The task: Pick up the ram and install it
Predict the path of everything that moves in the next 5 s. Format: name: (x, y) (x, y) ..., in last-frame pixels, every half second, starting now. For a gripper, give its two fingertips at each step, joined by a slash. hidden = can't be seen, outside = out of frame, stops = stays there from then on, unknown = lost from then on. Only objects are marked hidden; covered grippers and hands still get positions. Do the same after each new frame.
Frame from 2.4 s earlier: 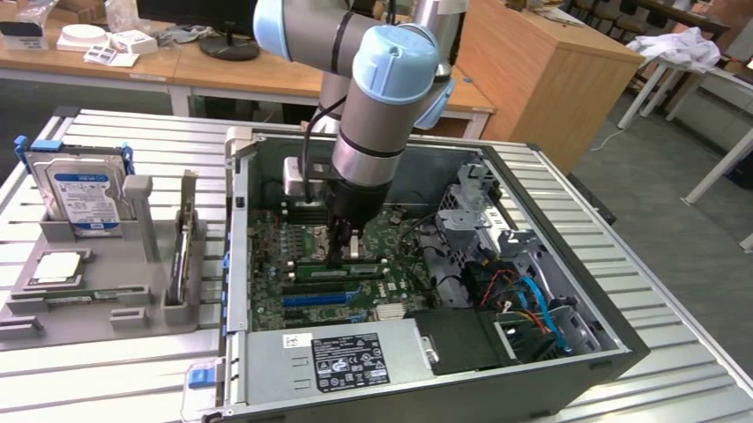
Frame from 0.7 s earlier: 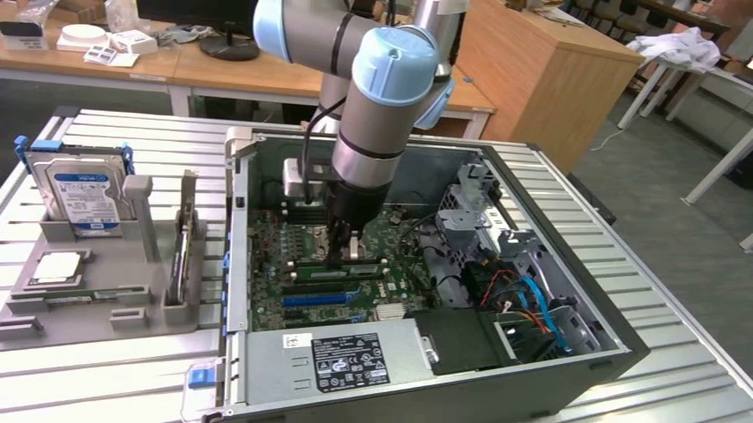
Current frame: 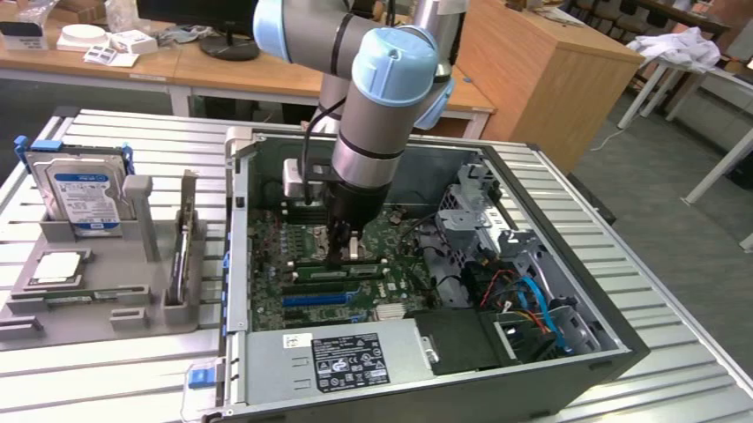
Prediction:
gripper: (332, 267)/(332, 268) (332, 266)/(332, 266) (333, 260)/(334, 261) (335, 254)/(335, 254) (337, 247)/(337, 247) (338, 242)/(338, 242) (339, 238)/(339, 238) (339, 234)/(339, 235) stops

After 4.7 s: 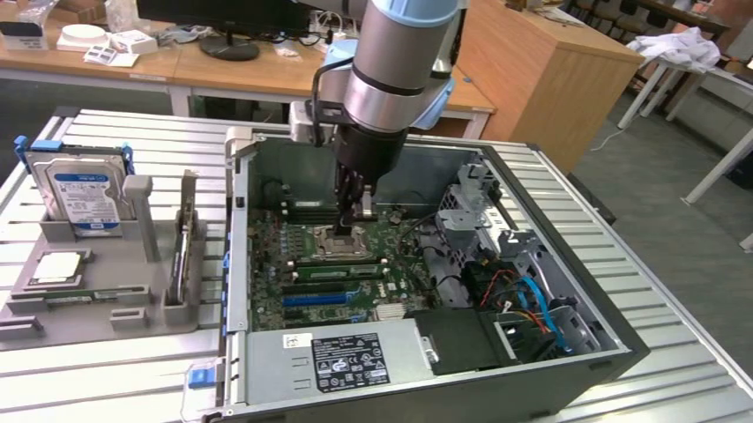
gripper: (341, 232)/(341, 232) (345, 232)/(345, 232) (348, 232)/(348, 232) (349, 232)/(349, 232) (350, 231)/(350, 231) (351, 226)/(351, 226) (352, 220)/(352, 221) (354, 220)/(354, 221) (359, 220)/(360, 221) stops

